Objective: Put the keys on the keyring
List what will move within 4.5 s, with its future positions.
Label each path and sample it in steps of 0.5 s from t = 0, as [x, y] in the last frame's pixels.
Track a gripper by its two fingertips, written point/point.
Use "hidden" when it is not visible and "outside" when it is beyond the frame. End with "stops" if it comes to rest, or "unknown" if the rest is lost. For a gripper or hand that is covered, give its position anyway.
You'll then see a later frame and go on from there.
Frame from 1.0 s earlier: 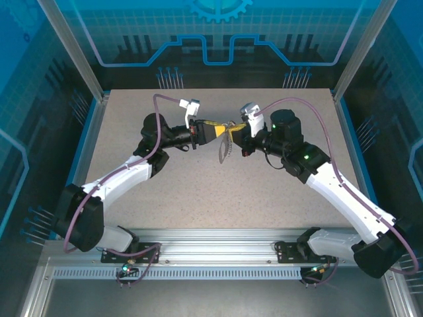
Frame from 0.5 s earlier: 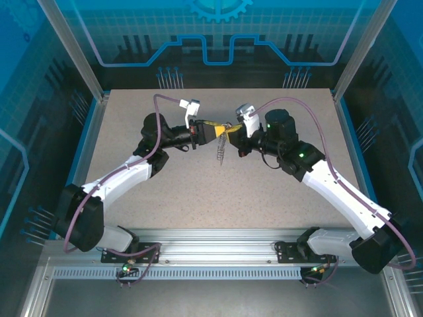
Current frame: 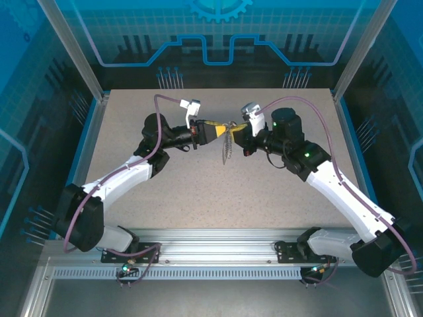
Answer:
metal keyring holder with rings: [227, 144] [231, 130] [234, 120] [235, 121] [234, 129] [234, 141] [232, 146] stops
black key: [233, 126] [240, 120] [240, 113] [241, 120] [241, 135] [238, 155] [231, 167] stops
robot's left gripper: [224, 128]/[224, 128] [222, 127]/[224, 132] [212, 125]/[217, 129] [209, 127]/[214, 130] [208, 129]/[213, 132] [208, 130]/[213, 133] [207, 133]/[213, 135] [184, 129]/[200, 132] [134, 137]/[159, 137] [139, 154]/[161, 154]
robot's right gripper: [232, 131]/[233, 131] [238, 125]/[238, 125] [239, 120]/[239, 120] [234, 115]/[234, 115] [236, 141]/[236, 141] [236, 157]/[236, 156] [226, 169]/[238, 166] [252, 145]/[271, 145] [287, 141]/[310, 147] [280, 152]/[303, 152]

